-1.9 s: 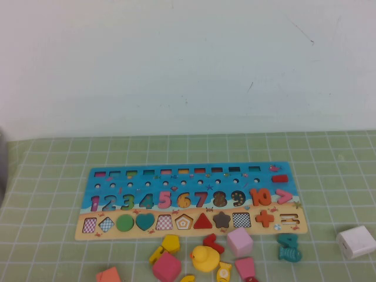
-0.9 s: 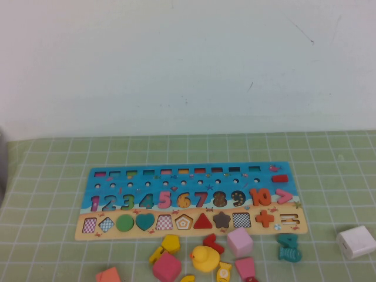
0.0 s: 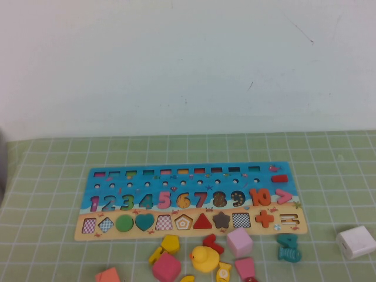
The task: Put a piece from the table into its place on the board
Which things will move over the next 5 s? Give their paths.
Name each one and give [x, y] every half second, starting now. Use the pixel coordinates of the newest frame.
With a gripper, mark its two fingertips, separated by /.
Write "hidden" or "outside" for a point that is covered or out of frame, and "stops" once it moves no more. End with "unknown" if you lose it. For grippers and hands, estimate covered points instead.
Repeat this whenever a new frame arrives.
robot's left gripper: outside [63, 252]/[63, 252] [80, 249]/[80, 249] outside [185, 281]/[185, 281] [183, 281]/outside outside [175, 279]/outside [177, 281]/outside outside outside

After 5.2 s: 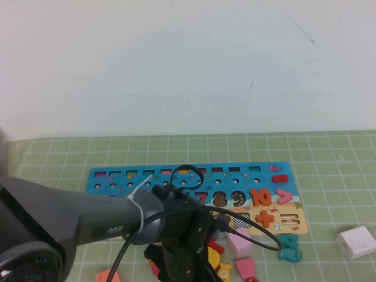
yellow number 6 piece: hidden [181, 254] [176, 209] [181, 200] stops
robot's left gripper: outside [180, 252]/[195, 259] [168, 198]/[181, 203] [177, 200]/[190, 204] [182, 195]/[194, 198] [177, 203]/[191, 207] [177, 198]/[192, 203] [178, 183]/[193, 188] [173, 199]/[173, 199] [180, 213]/[180, 213] [183, 208]/[183, 208]

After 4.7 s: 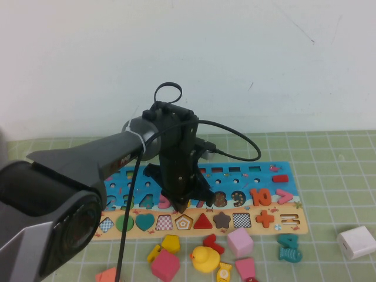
robot's left gripper: [182, 210]/[182, 210] [186, 200]/[186, 200] [189, 135]/[189, 135] [130, 186]/[130, 186] [49, 243]/[49, 243] outside [15, 273]/[15, 273] outside outside stops

